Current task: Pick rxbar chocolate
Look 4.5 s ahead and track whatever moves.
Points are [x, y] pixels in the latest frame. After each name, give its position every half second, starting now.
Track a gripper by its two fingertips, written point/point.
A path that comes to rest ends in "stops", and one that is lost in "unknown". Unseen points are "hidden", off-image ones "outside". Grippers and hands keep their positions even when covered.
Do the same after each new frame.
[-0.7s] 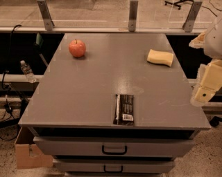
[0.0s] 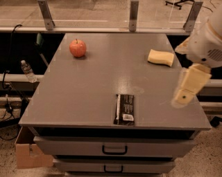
black rxbar chocolate bar: [124, 110] [124, 110] [124, 110] [124, 110] [124, 110] [124, 109] [125, 103] [121, 91] [110, 73] [96, 55]
robot gripper: [176, 105]/[176, 50] [154, 112]/[162, 65] [131, 118]/[148, 79] [113, 124]/[137, 92] [108, 122]/[133, 99] [112, 115]/[129, 102] [114, 105]/[127, 97] [111, 91]/[123, 85] [101, 72]/[111, 65] [90, 53]/[96, 45]

